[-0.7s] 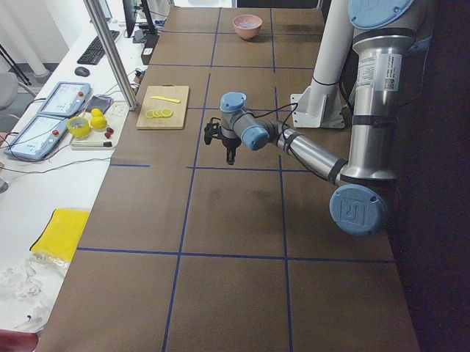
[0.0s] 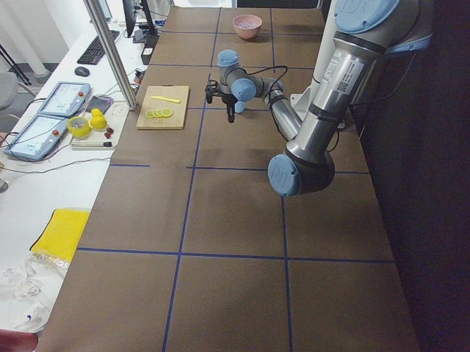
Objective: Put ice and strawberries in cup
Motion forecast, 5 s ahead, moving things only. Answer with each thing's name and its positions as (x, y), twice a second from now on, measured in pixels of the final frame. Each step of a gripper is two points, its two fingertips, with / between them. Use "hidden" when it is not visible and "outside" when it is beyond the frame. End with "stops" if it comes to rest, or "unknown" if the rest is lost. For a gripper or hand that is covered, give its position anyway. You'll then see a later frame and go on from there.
robot's left gripper: (232, 121)/(231, 117) (234, 108)/(233, 103) (239, 98)/(238, 94) (241, 96)/(240, 92) (242, 98)/(240, 88) (241, 108)/(239, 96) (223, 134)/(228, 121) (199, 178)/(210, 161) (193, 238)/(203, 213) (205, 260)/(212, 233) (205, 269)/(212, 241)

